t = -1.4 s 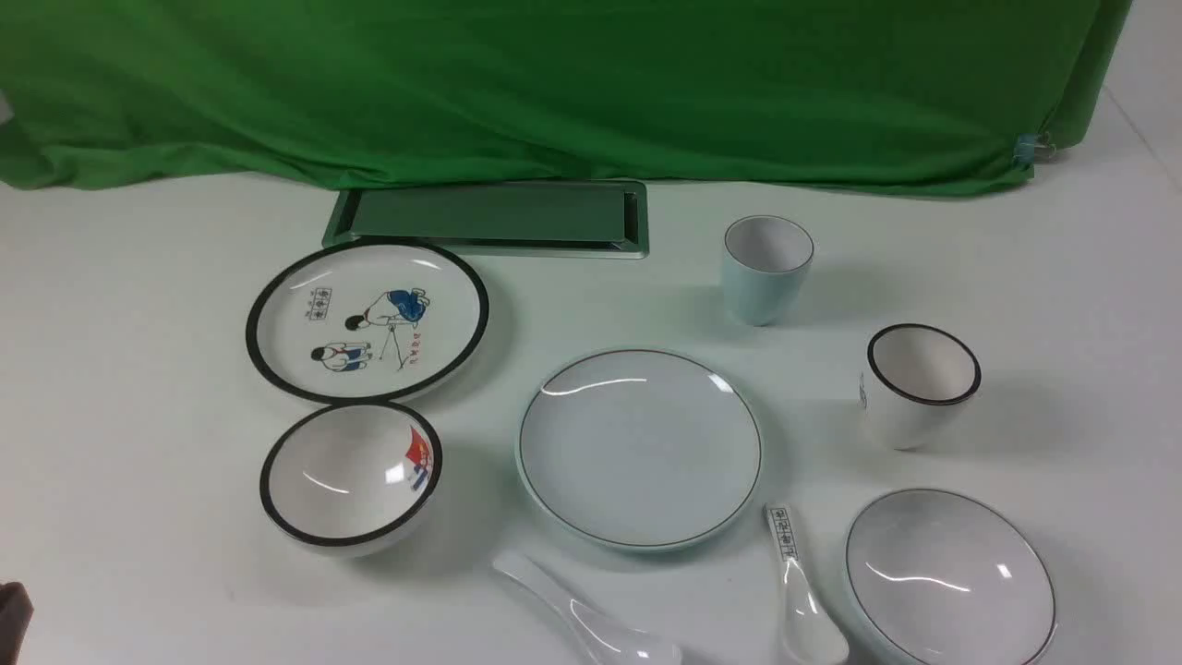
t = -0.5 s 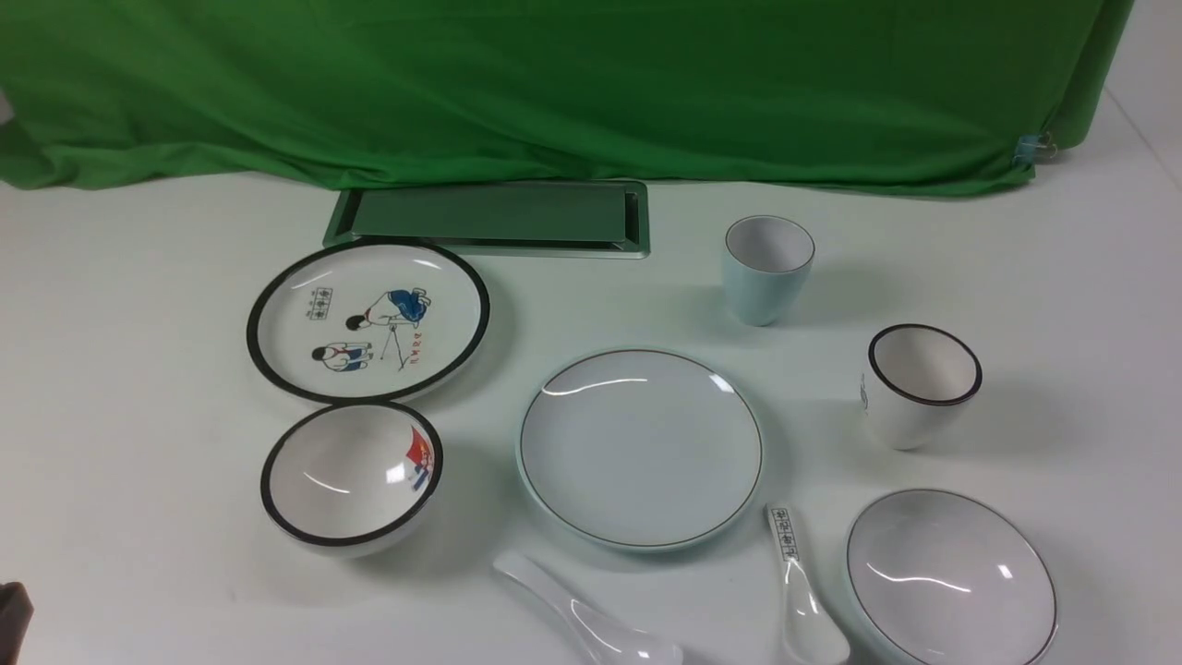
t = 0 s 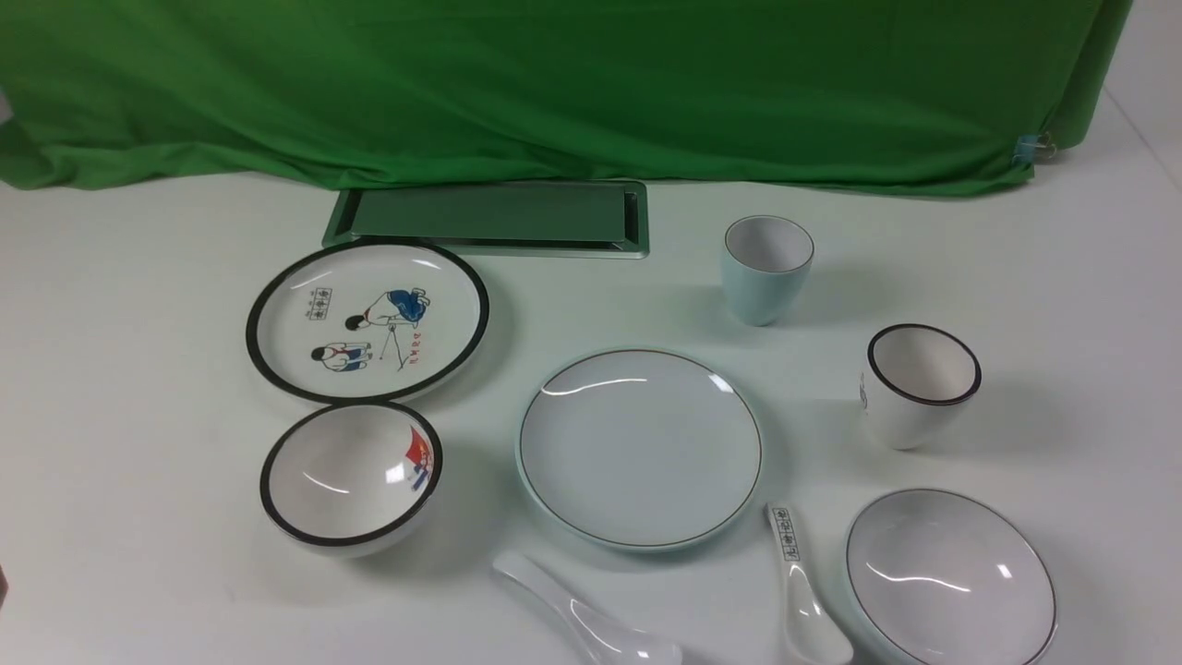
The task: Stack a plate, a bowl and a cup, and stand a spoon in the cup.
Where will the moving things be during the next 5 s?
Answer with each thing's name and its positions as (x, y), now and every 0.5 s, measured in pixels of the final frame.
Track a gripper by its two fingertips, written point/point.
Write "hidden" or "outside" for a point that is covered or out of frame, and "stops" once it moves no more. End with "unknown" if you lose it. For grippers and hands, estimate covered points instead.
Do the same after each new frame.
pale blue bowl: (949, 580) (949, 580) (949, 580) (949, 580) (949, 580) (929, 561) (826, 468) (724, 375) (663, 404) (639, 416) (643, 417)
robot's left gripper: outside outside outside (22, 439)/(22, 439) (220, 453)/(220, 453) (424, 471)/(424, 471) (437, 422)/(437, 422) (442, 408)/(442, 408) (440, 411)/(440, 411) (442, 400)/(442, 400) (466, 344)/(466, 344)
robot's right gripper: outside outside outside outside (1108, 546)/(1115, 543) (999, 572)/(1064, 552) (1010, 544)/(1019, 542) (790, 336)/(798, 332) (696, 385)/(704, 381) (709, 291)/(760, 256) (794, 202)/(854, 180)

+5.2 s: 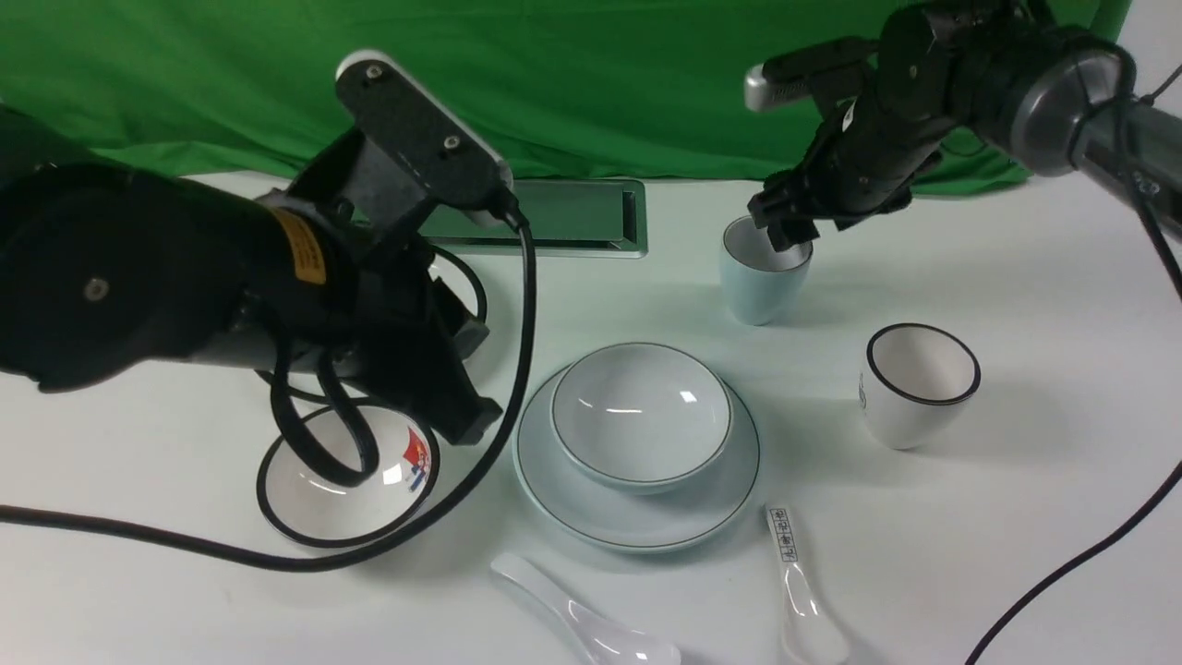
pale blue cup: (766, 270) (710, 319) (654, 368) (632, 395) (634, 405) (637, 405) hidden hidden hidden (637, 405) (637, 405)
plain white ceramic spoon: (591, 617) (591, 617) (591, 617) (591, 617) (591, 617) (591, 617) (591, 617) (594, 617) (607, 525) (619, 363) (614, 304)
robot's left gripper: (468, 333)/(468, 333) (467, 329)/(467, 329) (455, 350)/(455, 350) (449, 361)/(449, 361) (448, 363)/(448, 363) (343, 417)/(343, 417) (270, 512)/(270, 512) (246, 585)/(246, 585) (244, 593)/(244, 593) (263, 611)/(263, 611) (271, 589)/(271, 589)
robot's right gripper: (777, 239)/(833, 219) (791, 227)/(800, 224) (697, 268)/(705, 262) (647, 377)/(654, 370) (643, 390)/(677, 356) (646, 413)/(686, 358) (504, 585)/(534, 517) (513, 621)/(540, 560) (542, 609)/(553, 586) (584, 198)/(606, 177) (587, 236)/(611, 222)

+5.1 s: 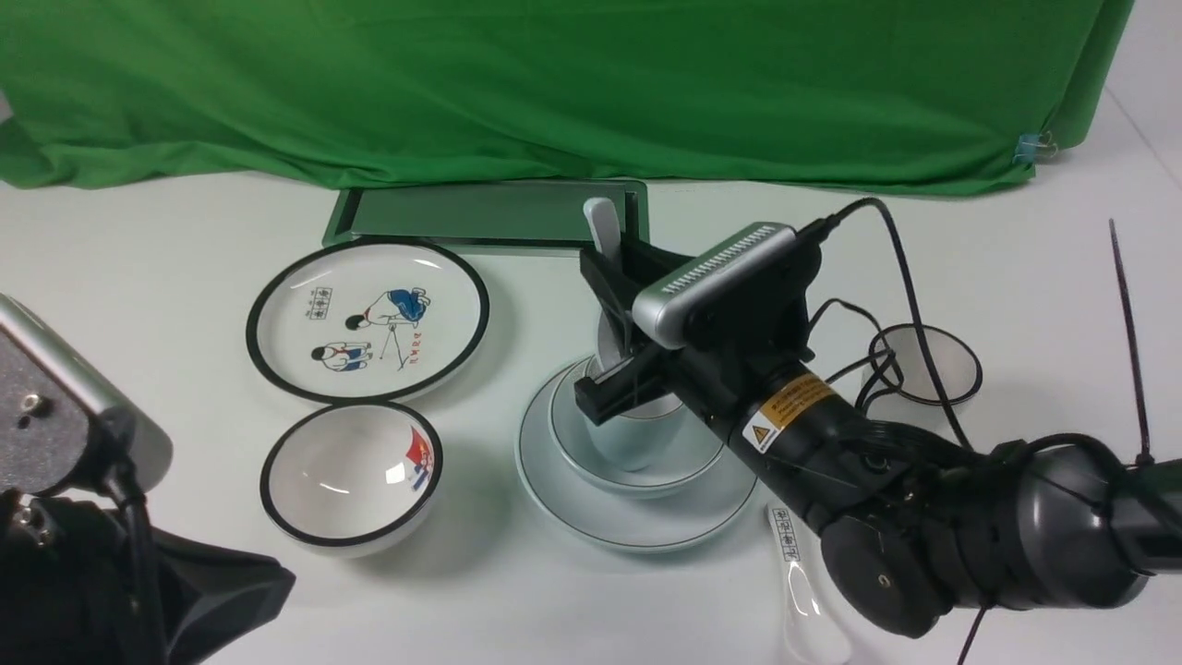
plain white ceramic spoon: (617, 299) (621, 338) (622, 351) stops
robot's left gripper: (272, 586)/(272, 586) (270, 591)/(270, 591) outside outside stops
robot's right gripper: (593, 258)/(616, 245) (596, 281)/(638, 259) (748, 166)/(750, 165) (998, 322)/(1000, 320) (1002, 335)/(1010, 328) (999, 356)/(1002, 354) outside outside outside outside outside

